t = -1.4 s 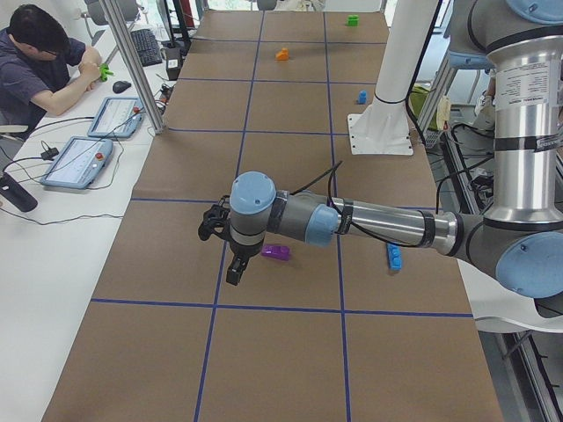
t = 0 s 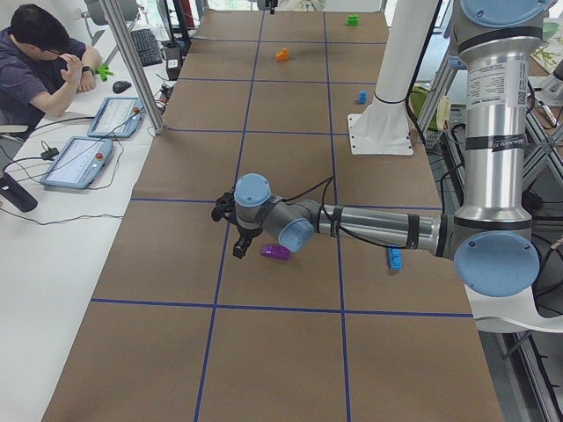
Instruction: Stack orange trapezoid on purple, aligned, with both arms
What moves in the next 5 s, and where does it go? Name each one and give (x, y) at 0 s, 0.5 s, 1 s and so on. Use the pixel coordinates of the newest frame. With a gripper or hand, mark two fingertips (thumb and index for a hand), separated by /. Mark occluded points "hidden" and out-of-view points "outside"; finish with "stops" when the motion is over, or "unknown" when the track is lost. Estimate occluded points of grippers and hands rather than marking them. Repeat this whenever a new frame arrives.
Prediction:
purple trapezoid block: (276, 252) (276, 252) (276, 252) (276, 250) (275, 245) (271, 203) (272, 173) (275, 151) (277, 128) stops
hand on the left: (62, 70)/(60, 55) (57, 62)/(54, 49) (52, 54)/(48, 43) (47, 49)/(41, 36) (41, 48)/(33, 30) (41, 47)/(33, 30) (40, 47)/(33, 31) (39, 46)/(33, 32) stops
robot's left gripper: (244, 253)/(257, 230) (261, 258)/(270, 236) (270, 261)/(277, 242) (275, 258)/(279, 247) (276, 253)/(279, 245) (270, 213)/(272, 206) (283, 145)/(284, 139) (288, 125)/(289, 120) (284, 125)/(284, 120) (276, 128)/(276, 123) (277, 131)/(277, 126)

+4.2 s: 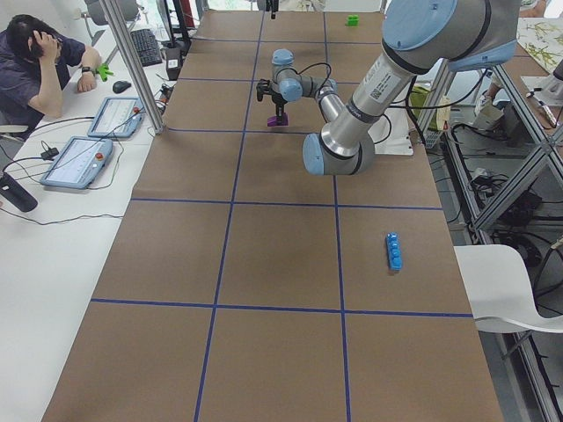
hand on the left: (37, 46)/(33, 33) (37, 45)/(34, 31) (32, 44)/(32, 30) (25, 41)/(28, 30) (51, 60)/(59, 59) (56, 62)/(62, 61) (56, 60)/(60, 57) (55, 59)/(57, 54) (54, 59)/(55, 54) stops
robot's left gripper: (280, 125)/(280, 120) (276, 130)/(276, 125) (278, 131)/(278, 126) (278, 131)/(278, 126) (278, 132)/(279, 127) (279, 134)/(279, 128) (278, 134)/(279, 124) (281, 124)/(286, 111) (267, 153)/(279, 139) (253, 174)/(269, 160) (252, 175)/(269, 161)
robot's right gripper: (273, 19)/(268, 13) (273, 20)/(268, 13) (272, 20)/(267, 13) (272, 20)/(267, 13) (272, 20)/(267, 13) (272, 20)/(267, 13) (273, 20)/(267, 13) (273, 21)/(268, 14) (278, 32)/(274, 25) (283, 50)/(280, 43) (283, 54)/(281, 47)

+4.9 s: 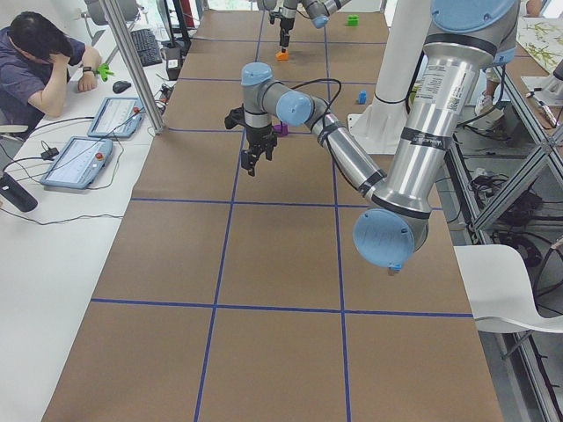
orange trapezoid block: (282, 55) (282, 55) (282, 55) (275, 56) (266, 58) (259, 60) hidden hidden hidden (278, 121) (279, 122)
hand on the left: (52, 60)/(50, 54) (52, 60)/(52, 51) (53, 61)/(54, 49) (53, 60)/(55, 46) (52, 59)/(55, 43) stops
robot's right gripper: (283, 53)/(281, 47) (284, 56)/(282, 51) (284, 58)/(282, 53) (283, 59)/(282, 56) (268, 63)/(267, 60) (262, 69)/(261, 66) (265, 89)/(266, 85) (271, 110)/(271, 106) (277, 120)/(277, 115) (280, 121)/(280, 116) (282, 122)/(282, 118)

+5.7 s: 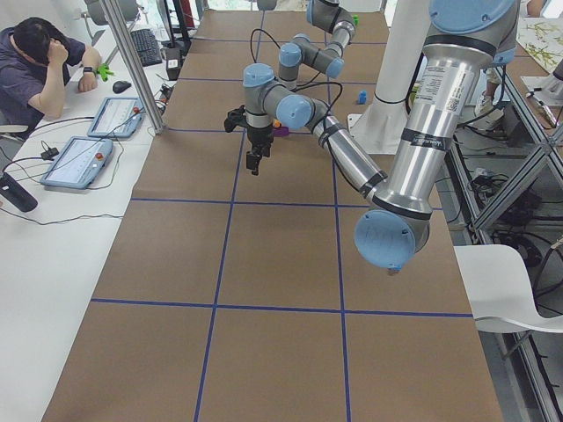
hand on the left: (49, 53)/(51, 40) (49, 52)/(51, 40) (49, 52)/(50, 40) (48, 52)/(50, 40) (48, 52)/(51, 40) (47, 51)/(49, 40) (42, 49)/(44, 38) (41, 51)/(41, 39) stops
robot's right gripper: (284, 124)/(284, 119) (284, 124)/(284, 119) (284, 125)/(284, 120) (285, 126)/(284, 121) (285, 126)/(285, 121) (285, 127)/(285, 118) (284, 124)/(283, 112) (283, 122)/(282, 110) (282, 122)/(281, 109) (279, 120)/(279, 108) (270, 105)/(270, 94)

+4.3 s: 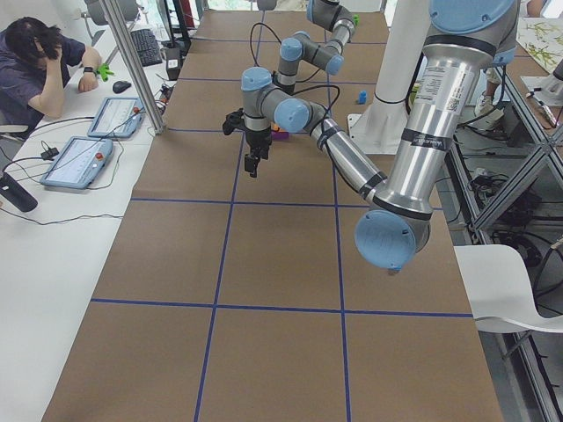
hand on the left: (40, 54)/(36, 40) (41, 53)/(37, 39) (42, 52)/(38, 38) (42, 51)/(40, 37) (42, 49)/(42, 37) (42, 48)/(43, 36) (43, 49)/(44, 37) (46, 51)/(47, 39) (49, 56)/(52, 44) (52, 52)/(53, 40) (76, 58)/(80, 54)
robot's left gripper: (254, 177)/(265, 160) (254, 177)/(265, 160) (257, 192)/(267, 174) (253, 215)/(262, 196) (256, 250)/(268, 227) (259, 281)/(269, 251) (263, 296)/(272, 265) (269, 310)/(278, 279) stops
robot's right gripper: (281, 122)/(280, 109) (275, 113)/(275, 102) (261, 85)/(261, 75) (252, 53)/(250, 44) (258, 23)/(254, 16) (278, 15)/(275, 7) (285, 10)/(283, 2) (284, 4)/outside stops

